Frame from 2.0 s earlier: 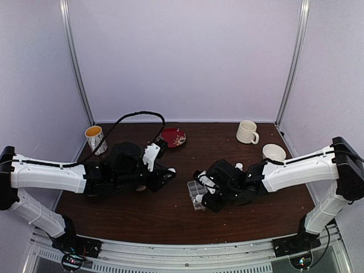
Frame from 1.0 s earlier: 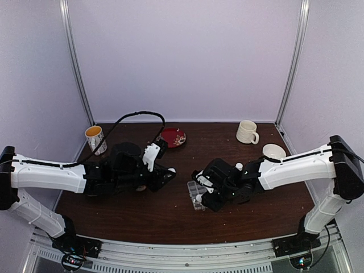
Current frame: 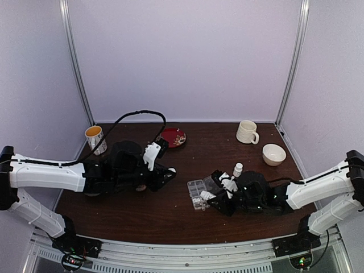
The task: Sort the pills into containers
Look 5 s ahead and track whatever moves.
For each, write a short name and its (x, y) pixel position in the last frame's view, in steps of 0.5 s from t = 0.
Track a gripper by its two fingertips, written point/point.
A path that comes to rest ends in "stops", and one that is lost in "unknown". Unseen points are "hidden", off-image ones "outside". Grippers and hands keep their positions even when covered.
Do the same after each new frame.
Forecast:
white pill bottle: (209, 197) (221, 158) (243, 129) (221, 147) (208, 152) (209, 153) (208, 151) (209, 150) (200, 155) (196, 161) (195, 161)
white bottle cap: (172, 171) (170, 161) (173, 152) (183, 145) (190, 147) (193, 145) (193, 146) (191, 149) (189, 150) (186, 158) (186, 158)
left gripper: (176, 174)/(173, 168) (174, 163)/(172, 158) (177, 154)/(175, 150) (186, 146)/(184, 144) (192, 148)/(190, 146) (195, 145)/(193, 144) (194, 146)/(193, 144) (193, 150)/(192, 148) (191, 151)/(190, 149) (189, 158)/(188, 156) (189, 158)/(188, 156)
right gripper: (208, 202)/(214, 195) (219, 165)/(228, 158) (239, 139)/(251, 131) (218, 157)/(229, 146) (207, 163)/(217, 149) (208, 163)/(217, 150) (207, 162)/(216, 148) (208, 160)/(217, 147) (199, 165)/(207, 151) (197, 169)/(201, 155) (196, 169)/(201, 157)

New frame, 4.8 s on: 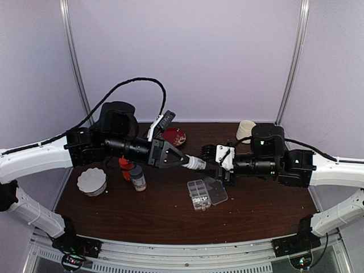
white pill bottle: (195, 163) (195, 159) (196, 161) (198, 164) (198, 164) (198, 165) (198, 169) (199, 168) (204, 161) (205, 149) (202, 151)
white bottle cap: (186, 161) (186, 156) (188, 158) (190, 161) (191, 160) (191, 161) (190, 165) (191, 165) (196, 158) (197, 146) (194, 148)
left gripper: (189, 160)/(188, 159) (189, 156)/(188, 153) (191, 158)/(190, 156) (193, 161)/(192, 158) (193, 163)/(193, 157) (192, 167)/(193, 156) (188, 171)/(193, 159) (183, 179)/(193, 159) (186, 177)/(189, 150) (195, 149)/(191, 145) (196, 150)/(193, 146)
right gripper: (196, 171)/(201, 158) (196, 167)/(200, 155) (197, 170)/(202, 157) (199, 172)/(203, 159) (199, 172)/(204, 160) (200, 174)/(206, 162) (200, 176)/(206, 165) (202, 174)/(207, 164) (205, 169)/(211, 157) (206, 158)/(212, 145) (202, 160)/(207, 146)

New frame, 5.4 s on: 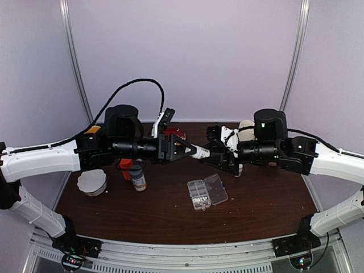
white pill bottle: (199, 152) (197, 152) (197, 155) (196, 158) (193, 160) (192, 160) (191, 161) (178, 165) (173, 163) stops
white bottle cap: (191, 150) (190, 150) (189, 152) (187, 154) (186, 156) (187, 156) (188, 156) (177, 160) (173, 158) stops
left gripper: (196, 150)/(194, 147) (194, 150)/(192, 148) (192, 155)/(191, 149) (189, 161)/(190, 150) (187, 163)/(190, 151) (187, 162)/(190, 153) (187, 162)/(190, 155) (175, 164)/(181, 162) (173, 163)/(177, 161) (170, 157)/(174, 154) (154, 147)/(161, 141)
right gripper: (200, 161)/(204, 146) (199, 161)/(203, 147) (199, 163)/(204, 149) (198, 166)/(202, 152) (202, 165)/(208, 150) (212, 159)/(222, 144) (221, 154)/(236, 138) (233, 160)/(246, 176) (236, 161)/(248, 178) (234, 159)/(246, 176) (214, 154)/(225, 168)

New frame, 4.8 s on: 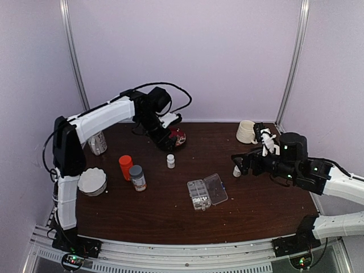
white pill bottle: (171, 162) (171, 162) (171, 162) (171, 162) (171, 162) (171, 162) (177, 159) (206, 149) (223, 154) (226, 159) (225, 160)
white bottle cap: (171, 157) (171, 157) (171, 157) (171, 157) (171, 157) (171, 157) (178, 154) (206, 144) (224, 149) (227, 155) (226, 155)
left gripper: (167, 151)/(173, 147) (139, 143)/(147, 134) (121, 155)/(128, 140) (116, 159)/(124, 143) (117, 159)/(124, 143) (118, 161)/(125, 145) (118, 162)/(125, 146) (121, 168)/(128, 153) (127, 173)/(132, 159) (131, 177)/(137, 164) (136, 177)/(141, 165)
right gripper: (231, 157)/(243, 172) (194, 151)/(204, 163) (164, 154)/(169, 163) (163, 150)/(168, 159) (160, 150)/(166, 159) (163, 154)/(167, 163) (171, 153)/(174, 160) (201, 143)/(204, 151) (219, 147)/(222, 155) (220, 151)/(223, 159) (221, 142)/(224, 153)

